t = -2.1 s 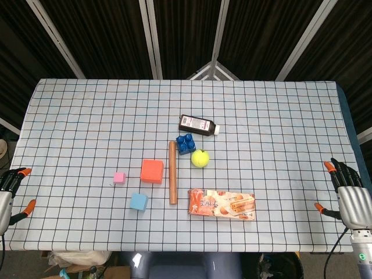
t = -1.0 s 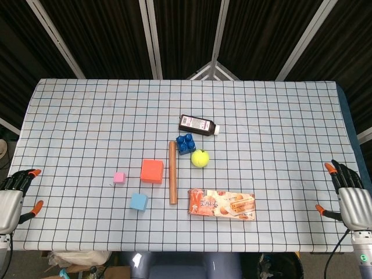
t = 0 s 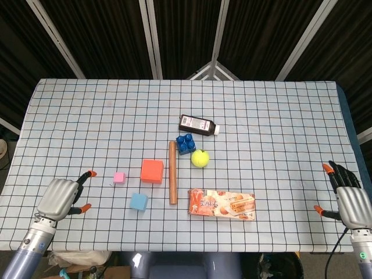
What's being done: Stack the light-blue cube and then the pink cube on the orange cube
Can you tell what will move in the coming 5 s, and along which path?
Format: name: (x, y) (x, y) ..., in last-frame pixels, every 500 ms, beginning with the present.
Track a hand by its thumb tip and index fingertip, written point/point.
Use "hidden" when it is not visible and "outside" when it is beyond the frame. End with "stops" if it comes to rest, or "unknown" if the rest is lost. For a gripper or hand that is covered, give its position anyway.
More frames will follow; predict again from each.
light-blue cube: (139, 202) (139, 202) (139, 202) (139, 202) (139, 202) (139, 202) (139, 202) (139, 202) (140, 202) (139, 200) (138, 190)
left robot hand: (90, 205)/(95, 174) (116, 204)/(123, 179) (127, 205)/(135, 186) (132, 209)/(142, 187) (129, 213)/(142, 188) (130, 213)/(141, 189) (130, 213)/(141, 191) (132, 211)/(141, 191) (133, 209)/(142, 191) (133, 207)/(141, 190) (132, 197)/(139, 180)

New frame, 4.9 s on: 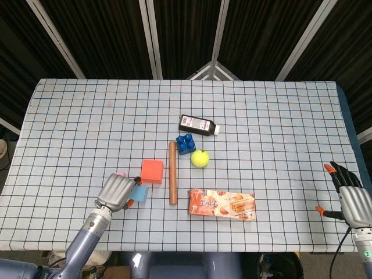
light-blue cube: (139, 194) (137, 175) (146, 167) stops
left robot hand: (133, 201)/(139, 184) (131, 183)/(135, 164) (141, 174)/(145, 156) (144, 174)/(148, 156) (144, 175)/(148, 158) (144, 175)/(148, 158) (144, 175)/(148, 158) (144, 176)/(148, 157) (145, 176)/(151, 153) (141, 177)/(148, 152) (113, 178)/(116, 156)

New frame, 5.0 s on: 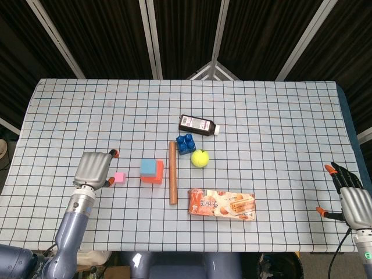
pink cube: (119, 178) (119, 178) (119, 178) (119, 178) (119, 178) (119, 178) (119, 178) (119, 178) (118, 176) (117, 172) (123, 164)
left robot hand: (113, 178)/(116, 156) (110, 183)/(112, 163) (114, 185)/(116, 169) (116, 186)/(119, 170) (116, 186)/(119, 170) (116, 186)/(119, 171) (117, 184)/(119, 171) (117, 183)/(119, 171) (115, 181)/(118, 170) (114, 177)/(116, 165) (120, 170)/(122, 157)

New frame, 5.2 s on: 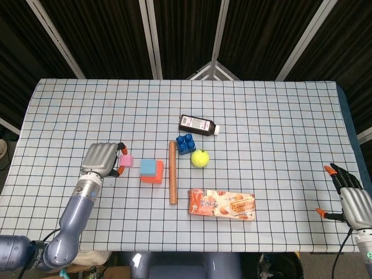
pink cube: (126, 161) (144, 162) stops
left robot hand: (123, 167)/(125, 153) (140, 167)/(143, 154) (141, 167)/(143, 155) (141, 167)/(143, 155) (142, 168)/(145, 155) (144, 169)/(146, 156) (145, 169)/(147, 157) (144, 170)/(147, 158) (143, 170)/(145, 158) (142, 170)/(145, 155) (142, 169)/(146, 151)

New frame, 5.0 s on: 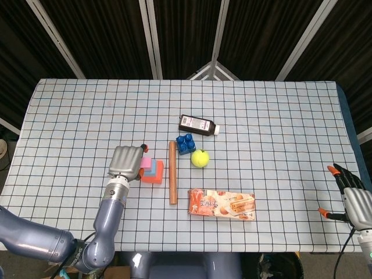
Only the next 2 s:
left robot hand: (142, 169)/(146, 151) (137, 171)/(141, 152) (108, 174)/(111, 147) (76, 183)/(76, 151) (51, 195)/(49, 164)

